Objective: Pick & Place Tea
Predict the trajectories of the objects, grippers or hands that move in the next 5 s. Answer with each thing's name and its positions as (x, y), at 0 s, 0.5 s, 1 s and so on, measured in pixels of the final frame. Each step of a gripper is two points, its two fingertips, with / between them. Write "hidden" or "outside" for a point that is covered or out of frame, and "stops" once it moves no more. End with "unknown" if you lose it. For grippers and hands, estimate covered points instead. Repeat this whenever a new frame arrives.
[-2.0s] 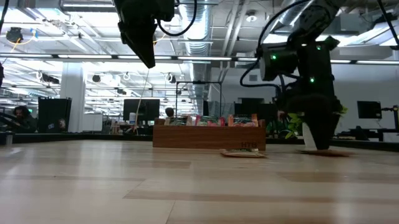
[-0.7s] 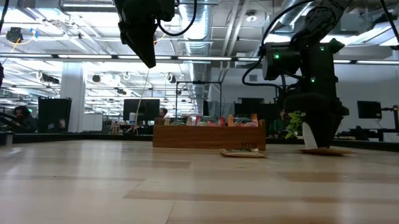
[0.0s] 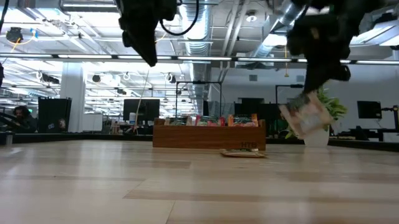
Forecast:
tan tea packet: (306, 115) (263, 63) (233, 37) (235, 36) (232, 32) (230, 29) (220, 43) (204, 68) (189, 93) (182, 105) (180, 109)
robot's left gripper: (153, 66)/(154, 64) (205, 30)/(207, 25) (217, 14)/(218, 7) (212, 23)/(214, 18) (214, 22)/(216, 17) (219, 23)/(221, 18) (224, 16)/(224, 16) (198, 53)/(198, 53) (189, 79)/(189, 79) (184, 94)/(184, 94) (179, 103)/(179, 103)
robot's right gripper: (307, 96)/(307, 96) (265, 32)/(265, 32) (239, 15)/(239, 15) (246, 15)/(246, 15) (243, 12)/(243, 12) (240, 8)/(240, 8) (240, 9)/(240, 9) (260, 32)/(260, 36) (281, 14)/(280, 18) outside/(290, 5) outside/(289, 3)

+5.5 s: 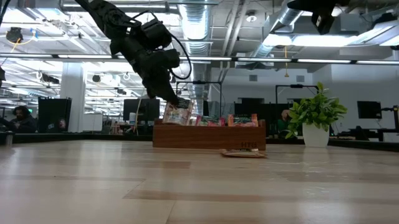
tan tea packet: (178, 113) (178, 114) (179, 127) (179, 131) stops
robot's left gripper: (178, 103)/(178, 103) (178, 104)/(178, 104) (176, 116)/(177, 115) (175, 111)/(177, 109) (160, 68)/(162, 63) (143, 60)/(145, 53) (142, 62)/(144, 57) (139, 65)/(141, 60) stops
robot's right gripper: outside/(287, 5) outside/(287, 5) outside/(288, 4) outside/(288, 4) (281, 1)/(280, 8) (270, 70)/(269, 75) (258, 116)/(259, 118) (250, 124)/(252, 127) (249, 127)/(254, 131) (247, 144)/(254, 147) (252, 159)/(257, 161)

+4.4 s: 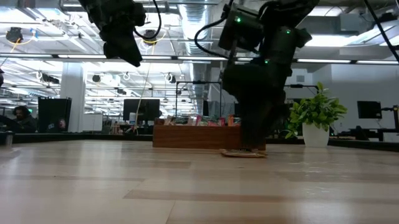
tan tea packet: (243, 153) (243, 153) (242, 154) (255, 155) (258, 155) (259, 155) (267, 153) (286, 147) (271, 113) (226, 69) (214, 57)
robot's left gripper: (139, 66)/(141, 61) (139, 66)/(141, 61) (139, 66)/(141, 61) (139, 66)/(141, 61) (141, 65)/(143, 60) (141, 64)/(143, 60) (141, 64)/(143, 60) (141, 64)/(143, 60) (146, 56)/(146, 48) (179, 25)/(179, 12) (202, 27)/(204, 15)
robot's right gripper: (245, 142)/(252, 145) (250, 159)/(256, 160) (256, 161)/(257, 162) (266, 149)/(266, 149) (267, 136)/(267, 136) (266, 143)/(271, 146) (275, 164)/(279, 164) (280, 160)/(280, 160) (270, 119)/(270, 119) (229, 73)/(229, 73) (217, 58)/(217, 58)

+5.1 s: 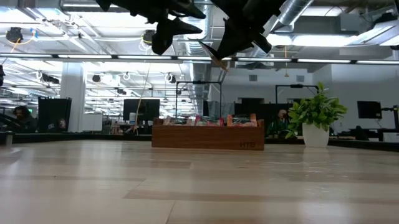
tan tea packet: (213, 56) (211, 57) (213, 57) (213, 57) (213, 57) (213, 57) (207, 63) (195, 79) (180, 95) (180, 104) (179, 108)
robot's left gripper: (202, 30)/(204, 18) (198, 41)/(202, 31) (198, 37)/(202, 26) (196, 40)/(200, 29) (195, 44)/(200, 33) (199, 49)/(204, 38) (204, 46)/(206, 42) (199, 55)/(199, 55) (179, 79)/(179, 79) (178, 88)/(178, 88) (172, 97)/(172, 97)
robot's right gripper: (217, 58)/(217, 58) (217, 58)/(217, 58) (217, 58)/(217, 58) (217, 58)/(217, 58) (217, 58)/(217, 58) (217, 59)/(217, 59) (216, 59)/(216, 59) (212, 56)/(214, 57) (242, 53)/(244, 57) (280, 36)/(281, 41) (298, 26)/(298, 33)

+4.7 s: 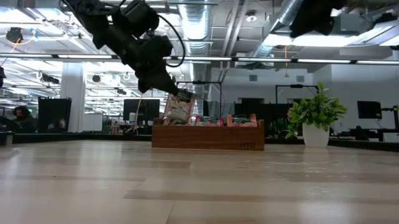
tan tea packet: (180, 108) (179, 109) (178, 111) (178, 117) (178, 121) (178, 121) (178, 120) (178, 121) (178, 125) stops
robot's left gripper: (178, 92)/(178, 92) (174, 93)/(174, 93) (175, 98)/(175, 98) (176, 103)/(176, 103) (176, 107)/(176, 107) (176, 108)/(176, 108) (177, 108)/(177, 108) (177, 107)/(177, 107) (177, 109)/(178, 106) (159, 76)/(160, 70) (121, 6)/outside
robot's right gripper: (290, 31)/(290, 37) (297, 20)/(298, 27) (296, 19)/(297, 27) (295, 18)/(296, 25) (293, 15)/(294, 23) (293, 15)/(294, 23) (293, 15)/(294, 23) (293, 15)/(294, 23) (293, 15)/(294, 23) (298, 10)/(298, 17) (333, 4)/(333, 13)

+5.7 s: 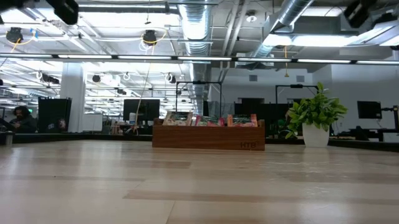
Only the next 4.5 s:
robot's left gripper: outside outside (100, 41)/(92, 30) (111, 71)/(110, 63) (111, 72)/(110, 64) (111, 72)/(110, 65) (112, 82)/(111, 76) (112, 85)/(111, 79) (112, 85)/(111, 79) (112, 76)/(110, 70)
robot's right gripper: outside outside (347, 5)/(338, 15) (346, 13)/(337, 22) (326, 46)/(322, 51) (329, 56)/(325, 61) (322, 42)/(317, 47) (320, 45)/(316, 51) stops

